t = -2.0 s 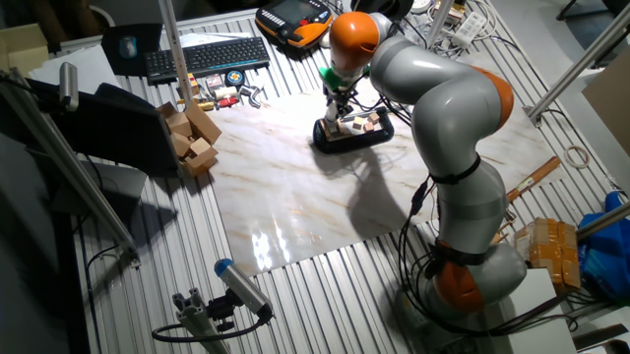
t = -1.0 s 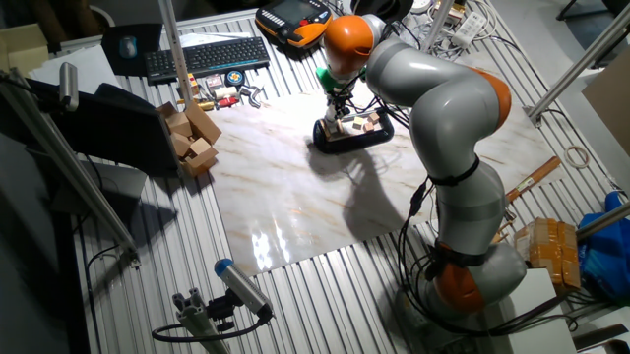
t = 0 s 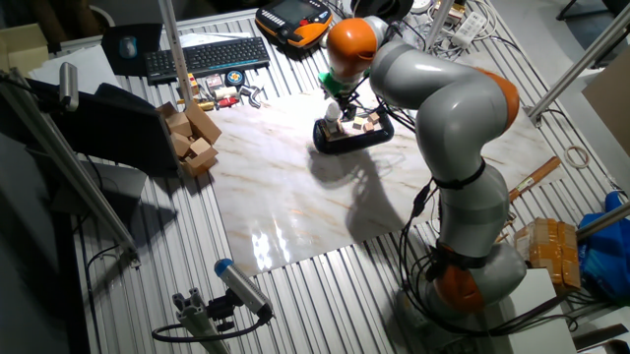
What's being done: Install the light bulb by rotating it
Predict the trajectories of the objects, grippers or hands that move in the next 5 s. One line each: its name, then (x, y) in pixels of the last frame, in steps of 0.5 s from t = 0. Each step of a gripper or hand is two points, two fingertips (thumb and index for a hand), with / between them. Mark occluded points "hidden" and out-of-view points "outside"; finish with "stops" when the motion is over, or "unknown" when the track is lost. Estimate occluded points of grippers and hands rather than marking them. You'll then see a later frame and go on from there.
human hand: outside outside outside outside (226, 3)/(221, 8) (228, 10)/(222, 19) (241, 30)/(237, 40) (250, 33)/(247, 47) (248, 33)/(246, 47) (242, 31)/(240, 44) (241, 29)/(238, 42)
gripper: (327, 99)/(343, 118) (335, 93)/(349, 105) (341, 95)/(348, 99) (349, 100)/(349, 100) (356, 108)/(356, 108) (361, 112)/(361, 112) (361, 117)/(361, 117) stops

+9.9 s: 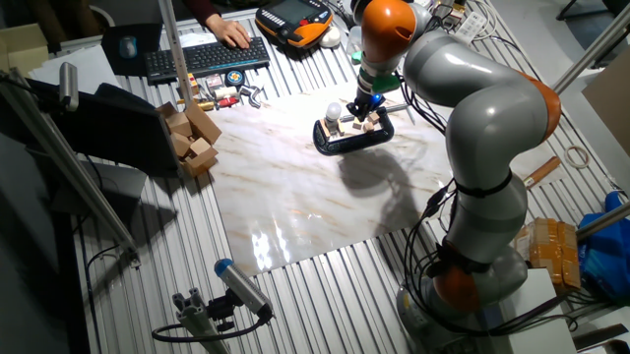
human hand: (248, 35)/(249, 46) (248, 35)/(249, 46) (248, 35)/(249, 46) (248, 35)/(249, 46) (248, 35)/(249, 46) (248, 35)/(249, 46) (239, 37)/(239, 46) (189, 43)/(183, 50) (139, 50)/(127, 54) stops

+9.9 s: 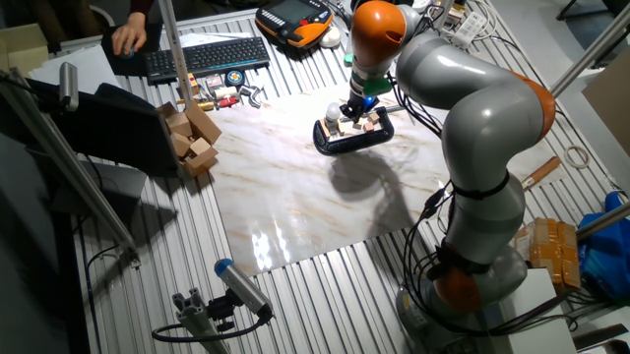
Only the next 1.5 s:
human hand: (135, 51)/(126, 54) (162, 38)/(151, 44) (223, 45)/(219, 52) (246, 45)/(238, 52)

